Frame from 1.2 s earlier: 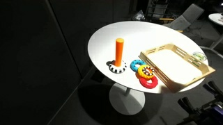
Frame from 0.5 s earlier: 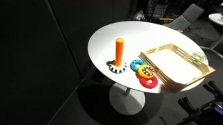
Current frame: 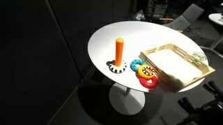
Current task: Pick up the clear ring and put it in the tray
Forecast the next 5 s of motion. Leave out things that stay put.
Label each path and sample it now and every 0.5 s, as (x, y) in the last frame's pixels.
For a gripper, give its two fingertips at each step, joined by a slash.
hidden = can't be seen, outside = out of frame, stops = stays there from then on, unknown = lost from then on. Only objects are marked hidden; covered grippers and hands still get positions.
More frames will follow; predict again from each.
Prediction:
gripper: outside (216, 23)/(199, 28) (214, 26)/(198, 29) outside/(209, 31) outside outside outside outside/(215, 41) outside/(216, 41) outside/(215, 45) outside/(207, 49)

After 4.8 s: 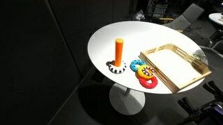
clear plastic ring: (200, 56) (200, 56) (200, 56) (200, 56) (200, 57) (200, 57) (198, 52) (194, 44) (184, 47) (182, 56) (181, 64)
gripper: outside/(210, 47) (219, 52)/(202, 51) (215, 55)/(199, 54) (214, 57)/(199, 56) (214, 59)/(199, 58) (207, 59)/(201, 58) (207, 53)/(202, 52) (201, 45)/(197, 45) (191, 48)/(186, 48) (187, 56)/(183, 57) (188, 62)/(184, 62)

